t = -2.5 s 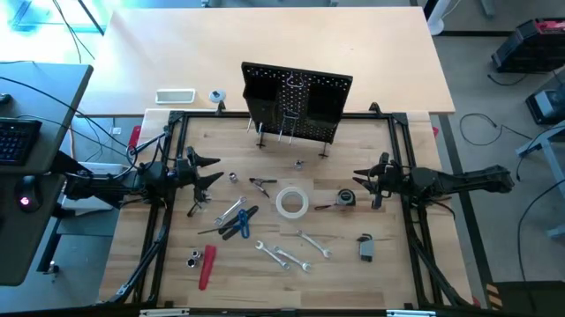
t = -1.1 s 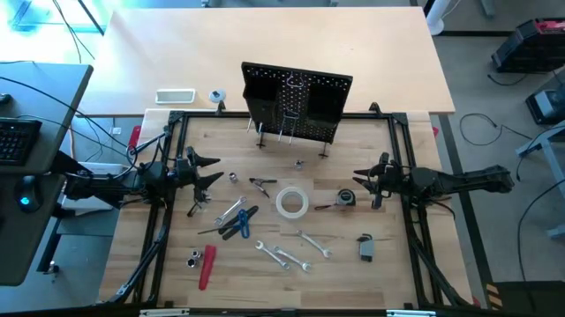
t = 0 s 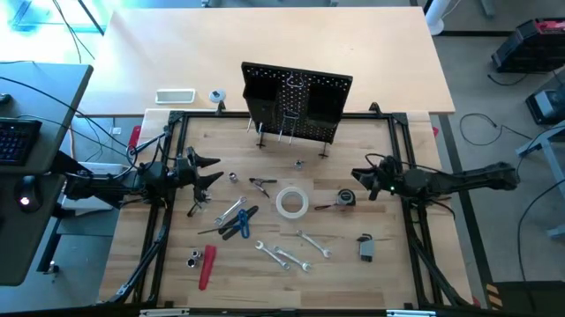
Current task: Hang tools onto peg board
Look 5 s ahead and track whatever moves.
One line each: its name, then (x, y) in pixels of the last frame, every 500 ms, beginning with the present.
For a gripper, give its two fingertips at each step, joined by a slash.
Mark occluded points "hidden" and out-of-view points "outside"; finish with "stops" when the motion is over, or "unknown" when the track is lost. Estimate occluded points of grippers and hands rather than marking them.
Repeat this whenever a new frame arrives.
robot's left gripper: (221, 161)/(224, 173) (221, 161)/(224, 173) (221, 161)/(223, 173) (221, 161)/(223, 173) (220, 160)/(223, 171) (218, 156)/(222, 167) (221, 156)/(224, 168) (231, 167)/(234, 177) (237, 173)/(239, 184) (240, 175)/(242, 186) (242, 177)/(243, 188)
robot's right gripper: (351, 173)/(352, 170) (349, 175)/(350, 173) (351, 169)/(354, 167) (347, 177)/(349, 175) (346, 184)/(347, 181) (344, 190)/(344, 185) (327, 196)/(326, 185) (324, 213)/(323, 203) (328, 221)/(327, 211) (322, 227)/(322, 217) (327, 221)/(328, 211)

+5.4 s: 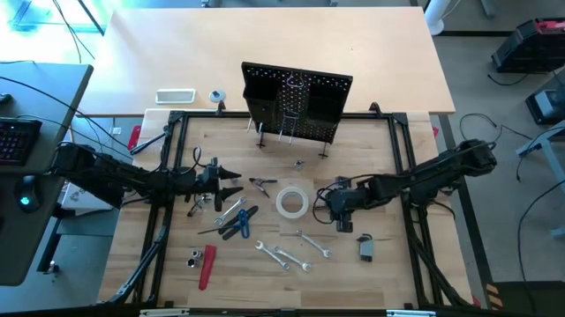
tape measure: hidden hidden hidden (339, 203) hidden hidden (298, 165) (298, 164) (298, 164) hidden hidden
robot's right gripper: (329, 213)/(329, 204) (331, 212)/(331, 203) (333, 208)/(333, 208) (322, 192)/(322, 192) (301, 170)/(301, 170) (297, 152)/(297, 152) (299, 149)/(299, 149) stops

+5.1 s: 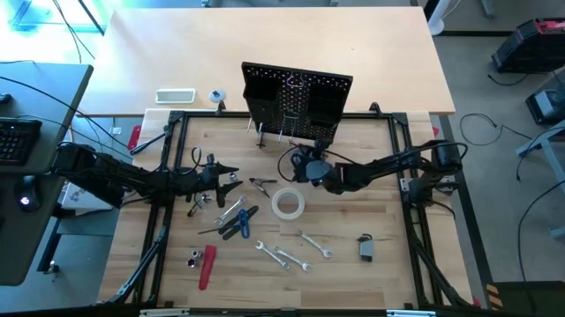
tape measure: hidden (298, 161) (293, 166) stops

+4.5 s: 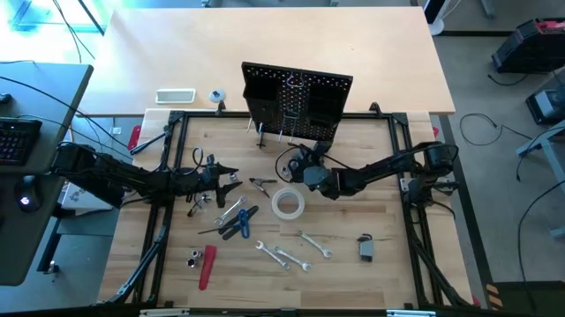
tape measure: (290, 169) (291, 168) (292, 166) hidden hidden (290, 153) (287, 153) (288, 154) (292, 154) (293, 154) (289, 153)
robot's left gripper: (239, 171)/(242, 183) (239, 171)/(242, 183) (239, 171)/(242, 183) (239, 171)/(242, 182) (239, 171)/(242, 182) (238, 169)/(242, 180) (240, 170)/(243, 182) (230, 168)/(233, 179) (227, 172)/(231, 182) stops
robot's right gripper: (300, 145)/(300, 145) (302, 140)/(302, 140) (303, 141)/(303, 141) (303, 144)/(305, 141) (302, 152)/(306, 146) (303, 166)/(307, 161) (307, 180)/(311, 175) (313, 195)/(317, 189) (318, 202)/(322, 195) stops

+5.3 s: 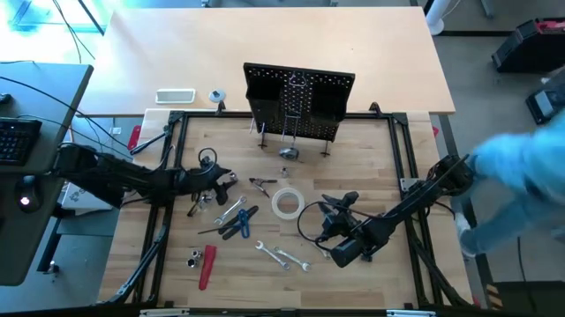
chrome socket: (233, 178) (234, 177) (239, 176) (256, 168) (269, 136) (296, 113) (305, 106) (315, 99) (319, 96) stops
robot's left gripper: (232, 172)/(237, 182) (236, 174)/(239, 180) (240, 174)/(242, 178) (260, 168)/(261, 173) (270, 128)/(271, 134) (304, 105)/(305, 111) (324, 100)/(325, 106) (323, 92)/(324, 98) stops

